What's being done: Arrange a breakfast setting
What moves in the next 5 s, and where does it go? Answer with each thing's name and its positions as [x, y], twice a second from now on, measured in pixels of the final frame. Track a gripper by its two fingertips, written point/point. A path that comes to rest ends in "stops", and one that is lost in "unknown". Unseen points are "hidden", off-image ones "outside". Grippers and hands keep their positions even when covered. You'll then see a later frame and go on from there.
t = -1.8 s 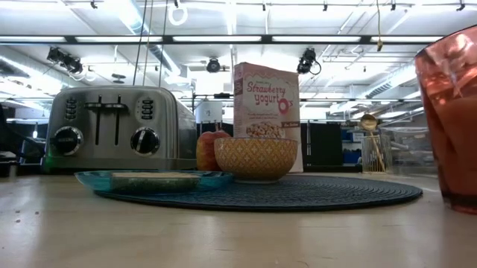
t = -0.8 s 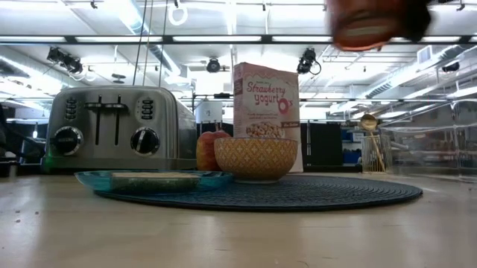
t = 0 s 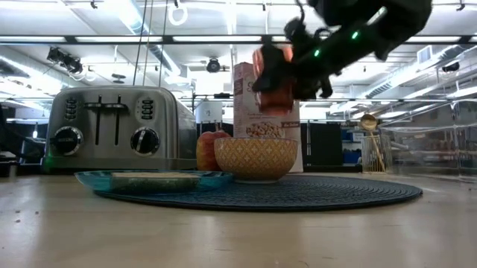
red translucent cup: [274, 80] [285, 123] [286, 136] [283, 135] [280, 133] [277, 141] [273, 123] [267, 121] [271, 117] [272, 120] [273, 128]
robot's left gripper: outside outside outside outside outside outside outside outside [214, 0]/outside outside outside
robot's right gripper: [254, 84]/[277, 93] [265, 127]/[291, 132] [266, 144]/[292, 147] [259, 136]/[283, 143] [259, 133]/[274, 142] [258, 145]/[274, 152] [255, 124]/[270, 131] [252, 121]/[257, 131] [265, 122]/[260, 131] [263, 129]/[254, 137] [268, 128]/[253, 138]

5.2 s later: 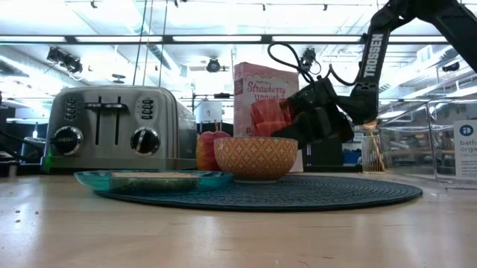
red translucent cup: [273, 131] [273, 144] stops
robot's right gripper: [269, 131]/[254, 140] [273, 145]/[258, 152] [271, 148]/[257, 153] [271, 155]/[258, 159] [277, 158]/[263, 164] [294, 158]/[280, 165] [309, 133]/[299, 142] [337, 110]/[331, 124] [390, 110]/[378, 130] [425, 78]/[406, 112] [341, 66]/[353, 82]

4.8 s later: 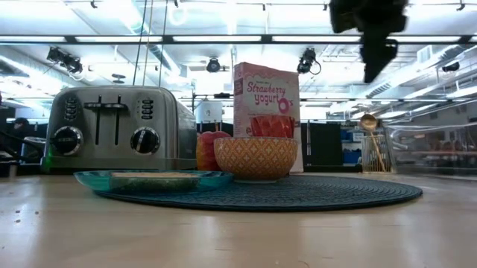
robot's right gripper: [371, 60]/[371, 81] [335, 91]/[359, 95] [345, 118]/[371, 116] [355, 130]/[373, 127] [360, 131]/[375, 127] [367, 131]/[380, 127] [366, 136]/[375, 134] [370, 135]/[375, 134] [372, 135]/[372, 135] [372, 133]/[373, 132] [370, 126]/[379, 124]

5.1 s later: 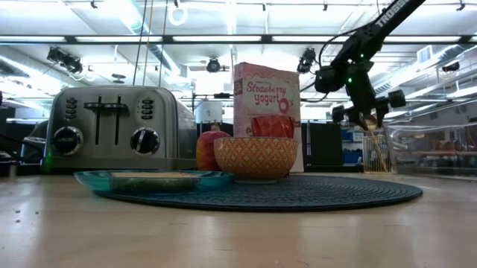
gold spoon: [374, 138] [374, 138] [374, 138] [373, 135] [372, 132] [364, 104] [368, 80] [354, 48] [340, 41] [343, 76] [350, 121]
robot's right gripper: [369, 127]/[380, 125] [370, 132]/[380, 130] [370, 134]/[377, 133] [373, 134]/[374, 133] [370, 126]/[371, 126] [363, 97]/[364, 97] [365, 68]/[366, 68] [350, 44]/[351, 44] [335, 43]/[336, 43] [331, 56]/[333, 57] [341, 114]/[343, 115]

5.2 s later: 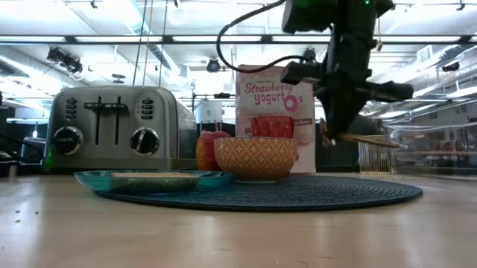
gold spoon: [353, 138] [355, 168] [357, 176] [356, 176] [354, 176] [354, 176] [350, 178] stops
robot's right gripper: [339, 136]/[341, 136] [339, 166]/[340, 166] [340, 176]/[341, 176] [338, 175]/[340, 175] [337, 176]/[341, 176] [337, 176]/[341, 176] [335, 176]/[342, 176] [333, 172]/[341, 172] [323, 121]/[330, 123] [337, 45]/[337, 51] [305, 29]/[303, 34]

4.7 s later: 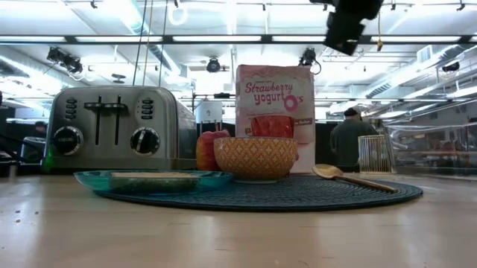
robot's left gripper: outside outside outside [148, 10]/outside [148, 38]/[140, 30] [150, 59]/[143, 53] [132, 51]/[123, 44] [126, 61]/[118, 56] [120, 59]/[111, 53] stops
robot's right gripper: [331, 36]/[330, 42] [304, 6]/[302, 12] outside outside outside outside [379, 4]/[375, 8] [389, 8]/[385, 12] [385, 28]/[381, 32] [374, 62]/[371, 66] [374, 64]/[371, 68]

